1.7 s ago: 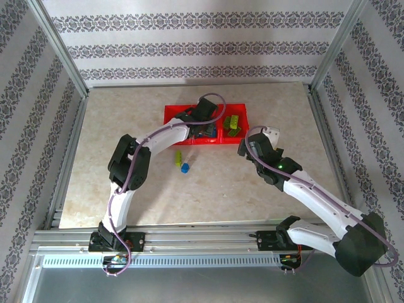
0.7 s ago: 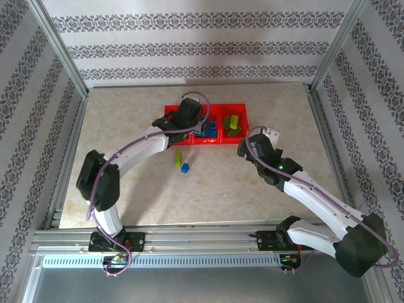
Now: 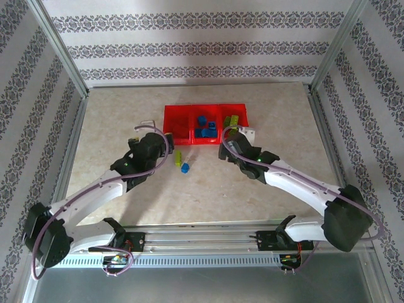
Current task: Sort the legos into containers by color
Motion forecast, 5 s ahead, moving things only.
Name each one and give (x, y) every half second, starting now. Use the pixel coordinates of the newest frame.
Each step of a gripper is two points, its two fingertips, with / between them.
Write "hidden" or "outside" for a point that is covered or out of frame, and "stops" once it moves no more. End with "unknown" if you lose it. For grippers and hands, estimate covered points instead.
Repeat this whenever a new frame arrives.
robot's left gripper: (142, 138)/(166, 135) (127, 152)/(150, 144) (119, 161)/(141, 150) (119, 168)/(138, 155) (119, 168)/(138, 156) (120, 169)/(139, 156) stops
robot's right gripper: (226, 147)/(249, 151) (205, 150)/(227, 151) (193, 154)/(215, 154) (182, 163)/(202, 160) (180, 167)/(196, 164) (182, 170)/(197, 167) (187, 170)/(196, 168) (185, 168)/(195, 166) (188, 166)/(199, 164) (194, 165)/(200, 164) (195, 164)/(201, 162)

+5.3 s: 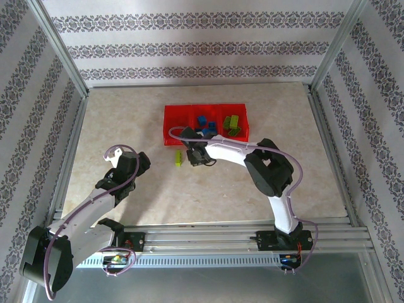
robot's right gripper: (198, 159)/(202, 158) (207, 119)/(211, 119) (204, 114)/(209, 113) (204, 114)/(212, 113) (200, 118)/(213, 115) (183, 145)/(202, 141) (176, 158)/(197, 155) (173, 160)/(188, 157) (173, 159)/(183, 156) (174, 159)/(181, 157) (175, 159)/(180, 158)

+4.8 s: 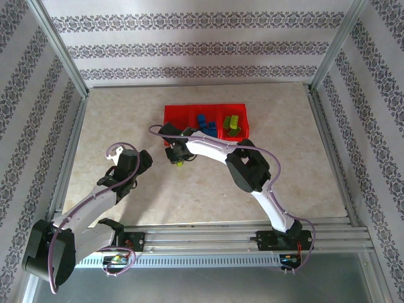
long lime green lego brick: (178, 158) (187, 162) (210, 147) (227, 133) (231, 125) (227, 125) (225, 131) stops
robot's left gripper: (126, 168)/(144, 156) (126, 168)/(144, 156) (126, 168)/(144, 156) (128, 166)/(146, 154) (133, 163)/(151, 153) (134, 163)/(152, 152) (134, 162)/(153, 152) (132, 159)/(151, 149) (118, 150)/(139, 141) (101, 153)/(125, 145) (97, 154)/(121, 147)
robot's right gripper: (175, 159)/(180, 158) (183, 164)/(187, 163) (206, 146)/(210, 145) (231, 129)/(235, 129) (228, 121)/(233, 121) (225, 120)/(231, 120) (226, 120)/(234, 120) (240, 123)/(252, 124) (263, 137)/(287, 143) (277, 143)/(302, 151) (278, 143)/(302, 149)

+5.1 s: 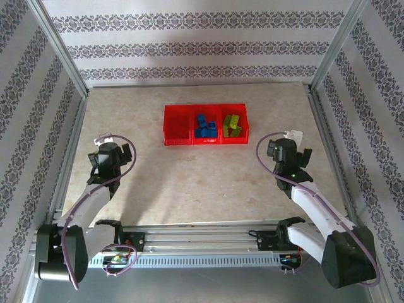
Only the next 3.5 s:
robot's left gripper: (98, 152)/(122, 146) (105, 147)/(128, 143) (120, 145)/(141, 145) (125, 140)/(146, 142) stops
robot's right gripper: (279, 142)/(303, 148) (282, 140)/(305, 147) (281, 141)/(304, 148) (278, 142)/(300, 148) (271, 140)/(293, 144) (259, 135)/(280, 134) stops

